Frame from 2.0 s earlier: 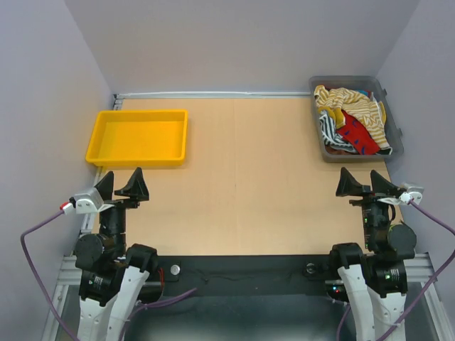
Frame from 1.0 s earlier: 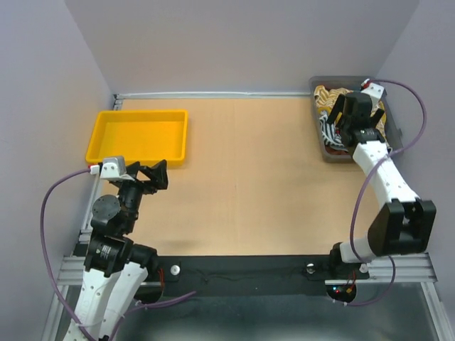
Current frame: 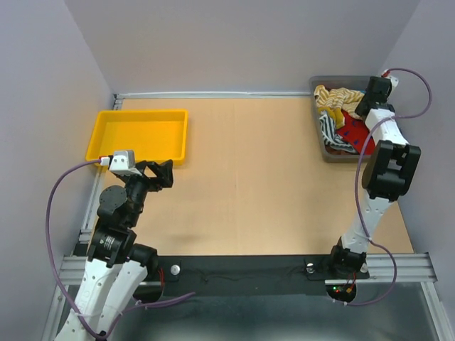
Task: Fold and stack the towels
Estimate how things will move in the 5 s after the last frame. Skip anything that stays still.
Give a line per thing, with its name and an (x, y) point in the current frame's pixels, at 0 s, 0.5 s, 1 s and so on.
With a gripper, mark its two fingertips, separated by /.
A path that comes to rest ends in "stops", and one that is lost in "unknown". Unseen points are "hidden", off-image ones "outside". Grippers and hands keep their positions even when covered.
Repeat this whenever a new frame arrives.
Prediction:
yellow striped towel: (353, 109) (359, 87) (316, 102) (263, 132) (245, 184) (252, 195) (254, 199) (254, 199) (255, 193) (268, 126) (265, 183)
robot's left gripper: (147, 160)/(171, 159) (147, 160)/(171, 159) (147, 160)/(171, 159) (146, 160)/(170, 159) (153, 161)/(175, 160) (189, 177)/(207, 172) (206, 186)/(223, 178) (207, 186)/(221, 177) (215, 171)/(215, 171) (213, 89)/(213, 89) (208, 173)/(208, 173)
robot's right gripper: (367, 112)/(367, 112) (386, 52)/(386, 52) outside (284, 57)/(284, 57) (269, 192)/(278, 191) (265, 178)/(278, 177) (275, 191)/(290, 190) (276, 197)/(291, 197) (287, 192)/(287, 192) (314, 123)/(314, 123) (277, 187)/(282, 184)

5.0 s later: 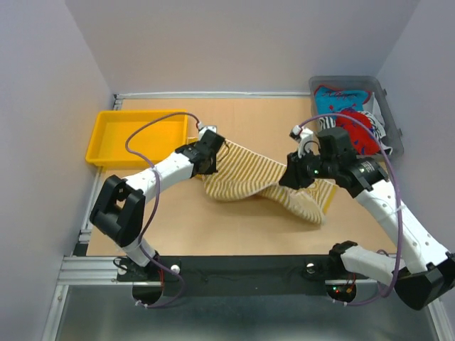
yellow striped towel: (264, 180) (265, 205) (264, 204) (268, 202) (277, 200) (287, 197) (286, 193) (282, 187) (288, 195) stops
robot's left gripper: (208, 169)/(208, 169) (198, 205)/(215, 203) (185, 185)/(201, 179) (183, 183)/(199, 178) (188, 179)/(203, 175) (165, 153)/(181, 149) (163, 158)/(179, 154) (163, 158)/(179, 154) (176, 160)/(191, 156) (223, 171)/(234, 167) (229, 166)/(240, 160)
robot's right gripper: (278, 182)/(282, 180) (268, 185)/(282, 180) (241, 178)/(249, 175) (269, 168)/(276, 169) (267, 156)/(283, 155) (237, 156)/(247, 151) (244, 151)/(244, 151) (242, 120)/(242, 120) (246, 152)/(259, 150) (270, 159)/(287, 158) (270, 161)/(286, 160)

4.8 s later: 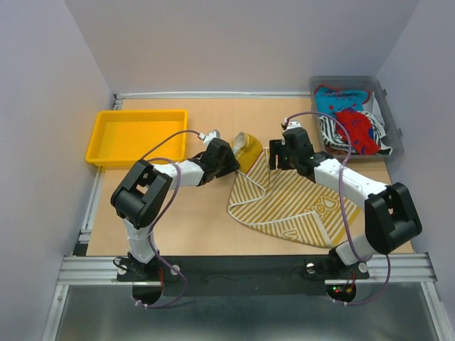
yellow striped towel: (291, 196) (291, 196) (291, 196) (291, 196) (291, 195) (288, 195) (276, 194) (270, 195) (281, 200) (281, 202) (278, 202)
robot's left gripper: (228, 169)/(239, 164) (229, 167)/(241, 159) (237, 174)/(246, 164) (237, 168)/(243, 159) (235, 160)/(235, 160) (227, 150)/(227, 150) (204, 202)/(204, 202) (199, 209)/(199, 209) (205, 199)/(205, 199) (209, 202)/(209, 202) (208, 207)/(208, 207)
robot's right gripper: (270, 161)/(286, 160) (269, 165)/(286, 164) (269, 164)/(285, 163) (269, 164)/(285, 163) (269, 166)/(285, 165) (269, 169)/(284, 167) (255, 156)/(268, 153) (253, 163)/(265, 161) (278, 186)/(292, 186) (250, 154)/(266, 147) (242, 163)/(251, 154)

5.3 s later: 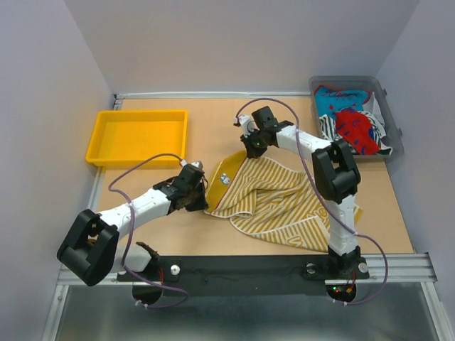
robot's left gripper: (207, 206)/(207, 206) (204, 187)/(204, 187) (199, 203)/(199, 203) stops
robot's right gripper: (248, 157)/(248, 157) (249, 178)/(252, 175) (240, 174)/(250, 167) (246, 175)/(259, 174) (231, 181)/(240, 180) (225, 169)/(233, 166) (227, 174)/(235, 173) (240, 155)/(255, 154) (246, 167)/(260, 172) (235, 165)/(243, 169) (235, 164)/(239, 166)

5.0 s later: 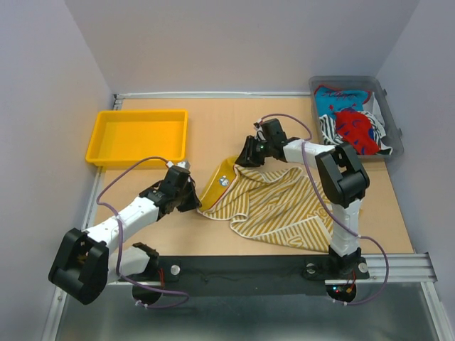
yellow striped towel: (279, 205) (279, 203) (278, 202) (277, 200) (276, 198) (273, 188) (265, 133) (261, 91) (261, 111) (261, 131) (255, 137)
robot's left gripper: (200, 204)/(200, 204) (198, 204)/(198, 204) (203, 165)/(203, 165) (197, 172)/(197, 172) (197, 171)/(197, 171) (197, 168)/(197, 168) (201, 61)/(201, 61) (193, 11)/(193, 11) (149, 32)/(149, 32) (171, 20)/(171, 20) (206, 62)/(206, 62)
robot's right gripper: (234, 164)/(238, 166) (237, 162)/(242, 162) (275, 146)/(281, 146) (255, 139)/(265, 136) (249, 148)/(259, 143) (258, 143)/(258, 143) (295, 44)/(295, 44) outside outside outside (297, 60)/(297, 60)

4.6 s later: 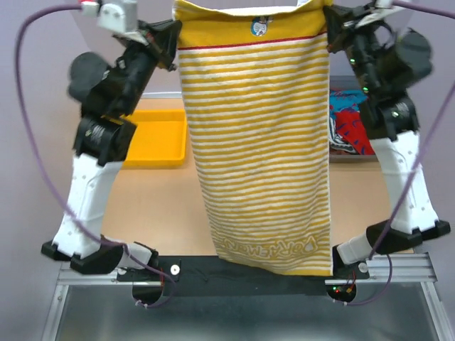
yellow striped towel: (259, 136) (253, 138) (249, 142) (250, 150) (251, 158) (252, 165) (252, 168) (252, 166) (252, 164) (252, 164) (252, 169)
robot's left gripper: (181, 20)/(181, 20) (208, 72)/(208, 72) (205, 72)/(205, 72) (205, 99)/(205, 99) (206, 125)/(206, 125) (206, 154)/(206, 154) (209, 172)/(209, 172) (208, 164)/(208, 164) (207, 144)/(207, 144) (207, 153)/(207, 153) (210, 178)/(210, 178)
robot's right gripper: (331, 1)/(331, 1) (294, 66)/(294, 66) (287, 77)/(287, 77) (290, 98)/(290, 98) (292, 114)/(292, 114) (291, 147)/(291, 147) (290, 163)/(290, 163) (290, 164)/(290, 164) (297, 137)/(297, 137) (297, 147)/(297, 147) (293, 174)/(295, 174)

